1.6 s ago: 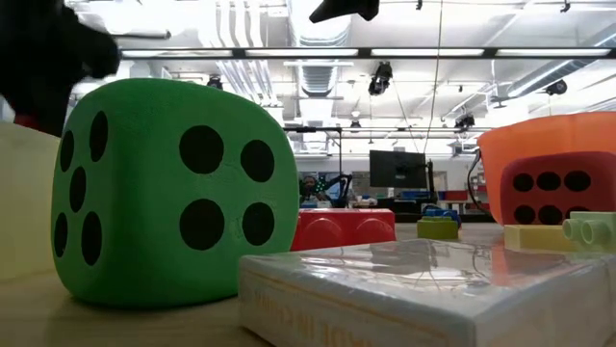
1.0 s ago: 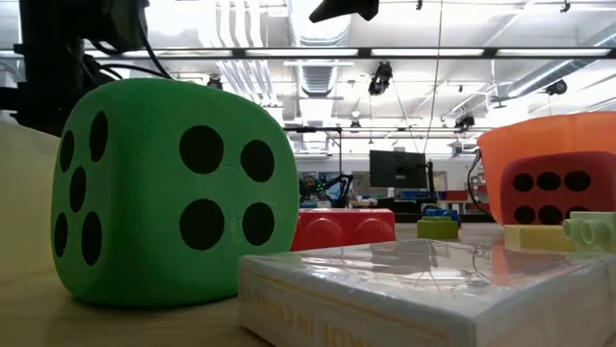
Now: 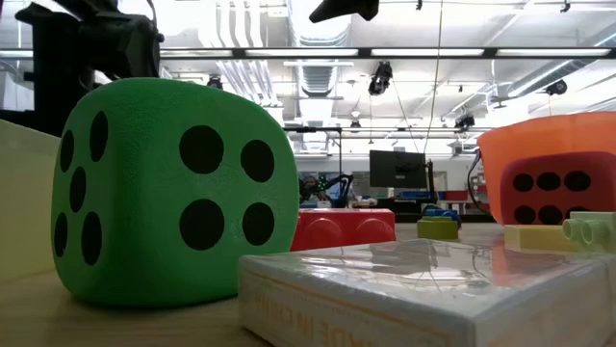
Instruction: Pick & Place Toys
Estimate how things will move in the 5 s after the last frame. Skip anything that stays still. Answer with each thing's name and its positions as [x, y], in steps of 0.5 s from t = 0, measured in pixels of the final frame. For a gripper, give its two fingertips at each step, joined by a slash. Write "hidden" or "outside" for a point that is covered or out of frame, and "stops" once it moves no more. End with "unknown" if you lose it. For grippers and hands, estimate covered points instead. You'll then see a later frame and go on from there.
robot's left gripper: [61, 198]/[71, 200] [52, 212]/[63, 214] [39, 212]/[69, 217] [72, 184]/[102, 183] [134, 122]/[158, 109] [160, 86]/[184, 60] [157, 84]/[180, 59] stops
robot's right gripper: outside/[312, 28] outside/[312, 28] [304, 1]/[313, 32] [323, 33]/[328, 57] [336, 132]/[342, 142] [362, 189]/[366, 190] [355, 215]/[359, 210] [367, 231]/[370, 226] [360, 208]/[373, 208] [335, 186]/[353, 193] [339, 188]/[356, 198]

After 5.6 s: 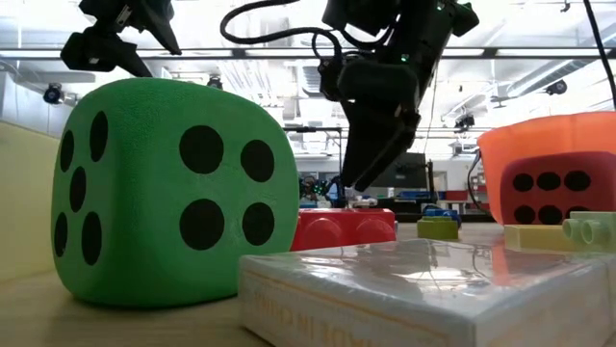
white and blue card box: hidden hidden hidden hidden [329, 210] [329, 202] [324, 183] [311, 103] [295, 18] hidden hidden
robot's left gripper: [155, 84]/[177, 57] [154, 84]/[176, 57] [153, 83]/[175, 56] [152, 83]/[174, 55] [151, 82]/[173, 54] [151, 82]/[173, 53] [151, 81]/[173, 53] [186, 54]/[199, 18] [237, 0]/outside outside outside
robot's right gripper: [346, 199]/[359, 200] [352, 249]/[363, 236] [344, 214]/[355, 203] [346, 238]/[357, 222] [350, 254]/[361, 242] [351, 256]/[362, 245] [353, 243]/[355, 241] [322, 144]/[324, 147] [284, 14]/[284, 23] outside outside

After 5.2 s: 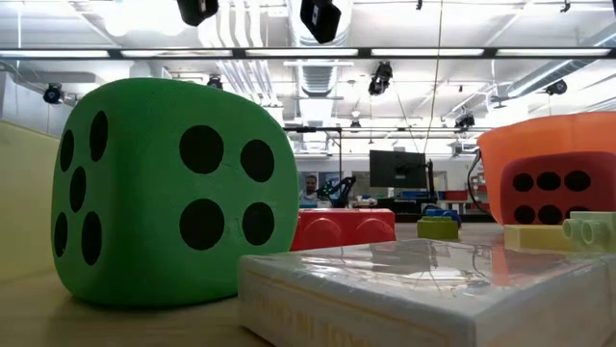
robot's right gripper: outside outside/[263, 13] outside/[284, 45] outside/[287, 50] outside/[294, 57] stops

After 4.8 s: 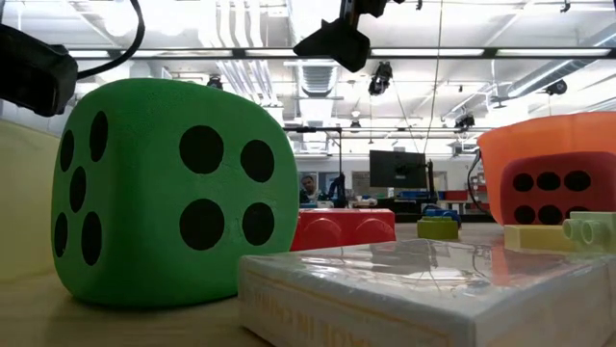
red two-stud block: [343, 230] [343, 230] [343, 230] [343, 230] [343, 230] [343, 230] [343, 230] [343, 230] [373, 207] [423, 220] [423, 220]
robot's left gripper: outside outside outside outside [34, 91]/[44, 47] [116, 68]/[126, 28] [125, 62]/[133, 22] [125, 58]/[132, 18] [123, 54]/[129, 13] [112, 50]/[115, 6] [110, 50]/[111, 4]
robot's right gripper: outside/[296, 60] outside/[296, 60] outside/[296, 60] [342, 55]/[336, 99] [368, 84]/[351, 114] [379, 139]/[356, 162] [382, 214]/[360, 215] [368, 257]/[358, 243] [375, 245]/[373, 242] [371, 177]/[371, 177] [516, 127]/[487, 157]

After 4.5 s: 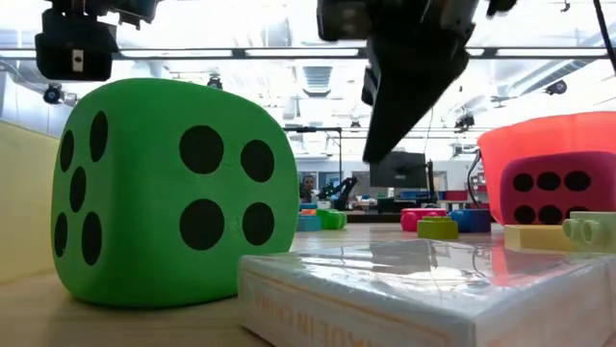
pale yellow block: [544, 239] [544, 239] [544, 239] [544, 239] [545, 239] [549, 240] [550, 240] [548, 239] [506, 198] [329, 10] [304, 19]
pale green block: [593, 233] [593, 233] [593, 233] [593, 233] [594, 233] [597, 233] [608, 233] stops
robot's left gripper: [112, 50]/[115, 6] [110, 50]/[111, 4] [111, 50]/[112, 5] [113, 51]/[115, 7] [120, 54]/[123, 11] [120, 54]/[123, 11] [120, 54]/[123, 11] [119, 54]/[122, 11] [126, 52]/[131, 10] outside [252, 28]/outside
robot's right gripper: [371, 177]/[371, 177] [516, 127]/[487, 157] [517, 203]/[498, 216] [525, 231]/[506, 234] [541, 241]/[514, 240] [533, 251]/[511, 250] [531, 262]/[521, 258] [536, 298]/[526, 283] [486, 221]/[484, 223] [309, 14]/[319, 32] [288, 27]/[296, 39]

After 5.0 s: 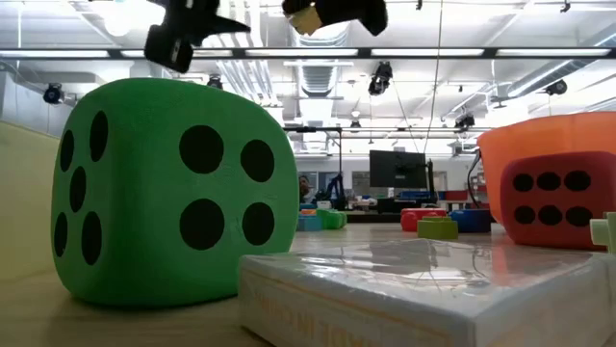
pale yellow block: [304, 19] [303, 35] [303, 39] [302, 35] [254, 44] [146, 80] hidden hidden hidden hidden hidden
robot's left gripper: [252, 28]/outside [290, 49]/[306, 7] [296, 60]/[314, 23] [303, 47]/[309, 33] [274, 53]/[282, 39] [131, 97]/[142, 90] [85, 153]/[97, 153] [82, 201]/[94, 201] [76, 221]/[89, 221] [64, 225]/[93, 225] [70, 212]/[111, 208]
robot's right gripper: [288, 27]/[296, 39] [286, 42]/[292, 53] [291, 48]/[297, 57] [287, 44]/[294, 54] [285, 20]/[301, 51] [317, 45]/[330, 71] [341, 66]/[350, 90] [344, 62]/[353, 88] [343, 62]/[353, 88] [343, 62]/[353, 89] [351, 60]/[355, 89]

